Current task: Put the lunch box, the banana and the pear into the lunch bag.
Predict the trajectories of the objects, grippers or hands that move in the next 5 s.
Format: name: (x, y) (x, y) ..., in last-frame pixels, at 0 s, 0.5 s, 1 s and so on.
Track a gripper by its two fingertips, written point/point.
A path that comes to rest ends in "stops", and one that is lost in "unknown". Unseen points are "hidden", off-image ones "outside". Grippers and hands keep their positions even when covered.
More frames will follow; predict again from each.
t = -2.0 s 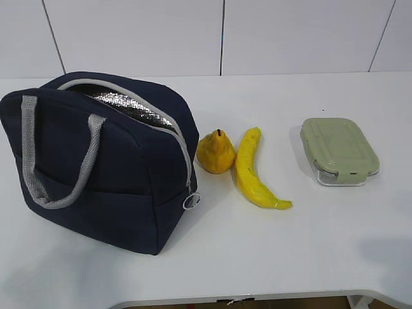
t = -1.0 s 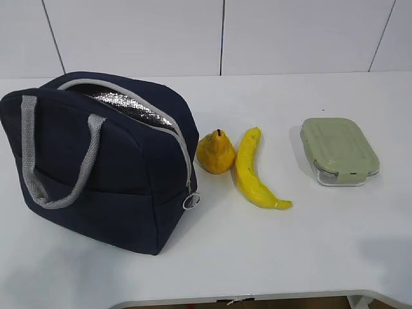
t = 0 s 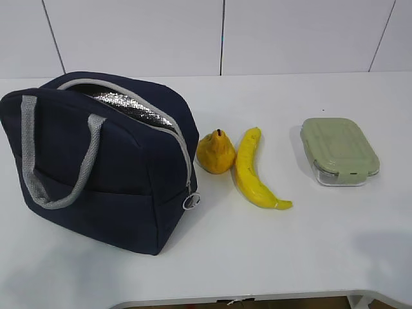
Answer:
robot's right gripper: outside outside outside (387, 65)/outside (381, 47)/(403, 63) (397, 45)/(410, 65) (380, 82)/(391, 100) (390, 97)/(398, 117) (377, 126)/(385, 146) (365, 130)/(373, 149) (361, 137)/(369, 156)

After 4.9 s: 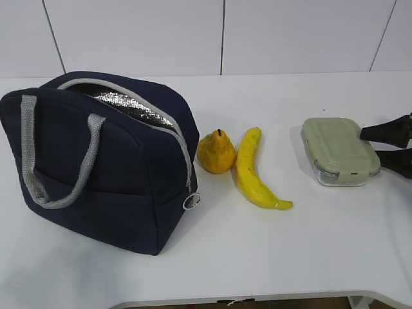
green-lidded lunch box: (339, 151) (337, 151) (335, 151) (333, 151) (333, 152) (334, 152) (338, 141) (343, 131) (340, 123) (329, 118) (330, 97)
robot's right gripper: (361, 137)/(369, 156) (350, 136)/(358, 155) (347, 138)/(354, 154) (348, 141)/(354, 154) (348, 142)/(353, 155) (349, 142)/(354, 155) (351, 140)/(358, 153) (357, 124)/(363, 138) (354, 109)/(360, 123) (338, 109)/(345, 123) (344, 87)/(350, 104)

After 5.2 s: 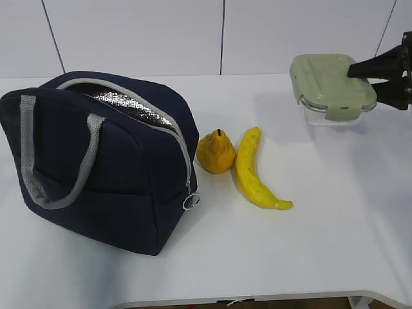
navy lunch bag: (103, 161) (103, 161) (103, 161) (104, 161) (106, 161) (112, 158) (119, 158) (120, 159) (123, 155) (122, 157) (121, 159)
green-lidded lunch box: (332, 88) (311, 56) (287, 35) (260, 27) (229, 30) (195, 38) (153, 55) (138, 75) (131, 115) hidden hidden
robot's left gripper: outside outside (39, 67)/(39, 100) (60, 89)/(57, 117) (74, 91)/(71, 117) (75, 91)/(75, 91) (79, 95)/(79, 96) (79, 96)/(79, 96) (79, 95)/(79, 96) (83, 102)/(83, 102) (90, 113)/(90, 113)
robot's right gripper: (347, 73)/(353, 90) (326, 39)/(332, 57) (306, 3)/(312, 24) outside/(278, 11) outside/(252, 14) outside/(223, 3) (160, 16)/(178, 24) (141, 46)/(158, 42) (128, 100)/(138, 87) (127, 132)/(135, 118) (128, 150)/(135, 136)

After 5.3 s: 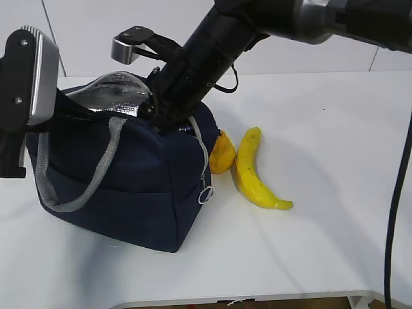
robot's right gripper: (127, 152)/(134, 136) (121, 145)/(129, 128) (132, 69)/(147, 52) (224, 7)/outside (260, 108)/(286, 95) (245, 158)/(271, 147) (238, 161)/(263, 151) (238, 173)/(263, 165) (234, 180)/(259, 173) (233, 187)/(258, 180) (237, 186)/(254, 181)

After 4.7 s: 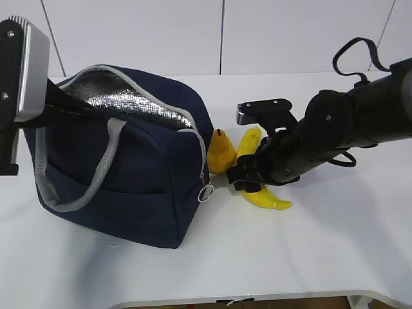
yellow banana: (254, 174) (256, 173) (269, 131) (264, 57) (214, 29) (166, 38) (147, 60) (133, 102) (132, 122) (132, 126) (130, 136)
robot's right gripper: (234, 187)/(257, 180) (238, 185)/(254, 181) (250, 147)/(267, 140) (254, 64)/(274, 57) (178, 23)/(197, 27) (155, 36)/(167, 31) (144, 87)/(150, 72) (143, 129)/(147, 113) (134, 147)/(140, 133) (132, 165)/(139, 150) (125, 174)/(131, 158)

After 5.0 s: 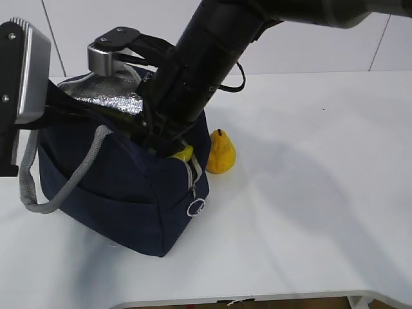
yellow banana: (130, 136) (127, 145) hidden hidden hidden hidden hidden hidden hidden hidden hidden
robot's left gripper: (88, 110)/(87, 110) (88, 110)/(87, 110) (83, 114)/(83, 114) (80, 113)/(80, 113) stops
robot's right gripper: (125, 174)/(131, 158) (124, 178)/(132, 155) (128, 137)/(138, 113) (191, 93)/(203, 78) (234, 122)/(247, 104) (229, 135)/(249, 120) (231, 157)/(249, 138) (224, 145)/(241, 126) (211, 144)/(226, 126) (206, 152)/(219, 133) (203, 149)/(216, 130)

